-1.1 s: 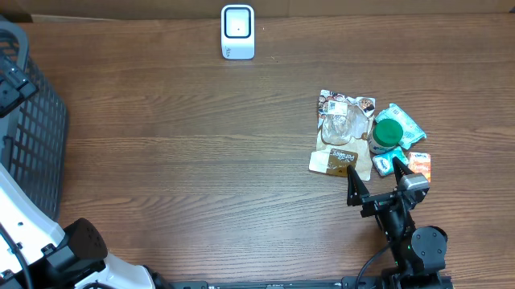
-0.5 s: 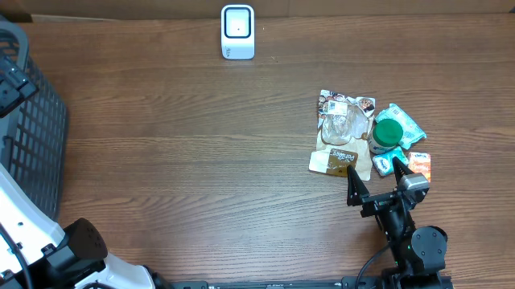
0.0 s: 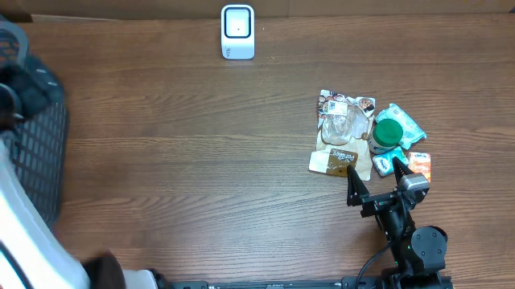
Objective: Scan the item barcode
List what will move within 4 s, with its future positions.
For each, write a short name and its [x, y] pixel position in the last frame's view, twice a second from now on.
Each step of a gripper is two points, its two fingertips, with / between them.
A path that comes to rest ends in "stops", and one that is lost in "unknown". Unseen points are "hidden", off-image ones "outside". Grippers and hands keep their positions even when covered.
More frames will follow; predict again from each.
robot's left gripper: outside/[52, 85] [55, 172]/[116, 150] [59, 149]/[116, 132] [106, 156]/[154, 150] [125, 170]/[169, 166] [130, 171]/[174, 168] stops

